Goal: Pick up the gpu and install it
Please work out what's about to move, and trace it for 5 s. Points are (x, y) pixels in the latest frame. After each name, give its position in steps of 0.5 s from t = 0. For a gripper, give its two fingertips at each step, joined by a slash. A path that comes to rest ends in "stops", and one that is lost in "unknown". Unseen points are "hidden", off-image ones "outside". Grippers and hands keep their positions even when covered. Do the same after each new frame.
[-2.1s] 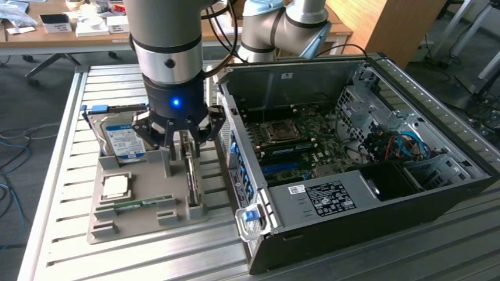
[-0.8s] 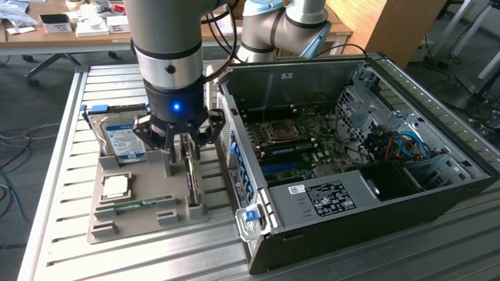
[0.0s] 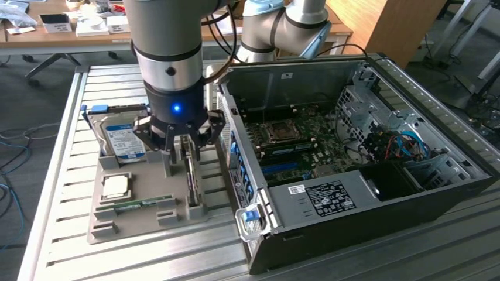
gripper: (198, 157)/(176, 159) (198, 157)/(177, 160) (198, 158)/(177, 160) (198, 158)/(177, 161) (199, 159)/(178, 162) (200, 160)/(180, 162) (201, 160)/(180, 162) (201, 161)/(180, 164) (201, 163)/(180, 166) stops

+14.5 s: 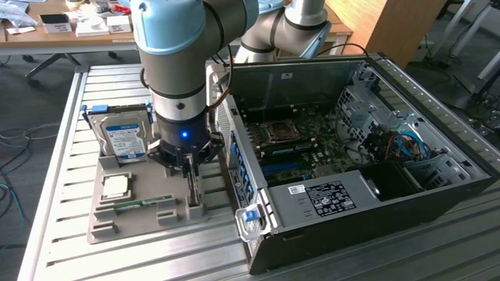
graphics card: (191, 172) (191, 172) (191, 171) (191, 169) (190, 165) (190, 162) (189, 158) (189, 157) stops
gripper: (196, 171)/(187, 173) (196, 171)/(187, 173) (196, 170)/(187, 171) (195, 167)/(187, 168) (195, 162)/(186, 164) (195, 157)/(185, 159) (194, 154)/(185, 155) (194, 153)/(185, 155) (194, 153)/(185, 155) (194, 150)/(184, 151) (194, 148)/(184, 149)

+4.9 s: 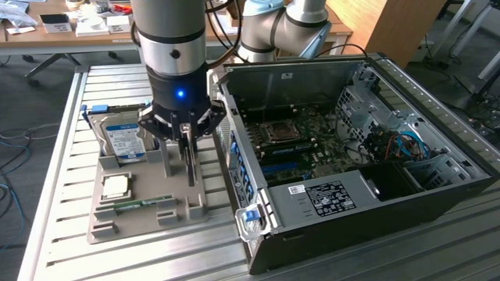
graphics card: (188, 153) (188, 152) (188, 151) (188, 151) (188, 151) (188, 149) (188, 146) (187, 145) stops
gripper: (194, 148)/(184, 149) (194, 147)/(184, 149) (194, 147)/(184, 149) (194, 147)/(184, 149) (194, 147)/(184, 148) (193, 144)/(184, 145) (193, 142)/(183, 143) (193, 140)/(183, 141) stops

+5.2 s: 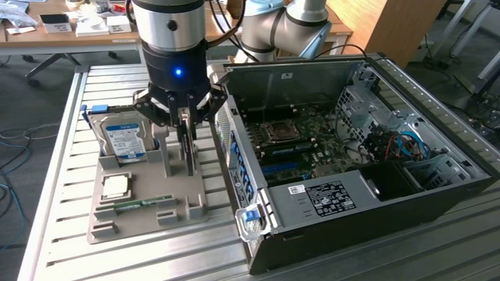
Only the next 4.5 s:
graphics card: (187, 141) (187, 139) (187, 136) (187, 132) (187, 129) (186, 127) (186, 125) stops
gripper: (193, 136)/(183, 138) (192, 134)/(182, 135) (192, 131)/(182, 132) (192, 127)/(181, 128) (191, 124)/(181, 125) (191, 121)/(181, 123) (191, 119)/(180, 120) stops

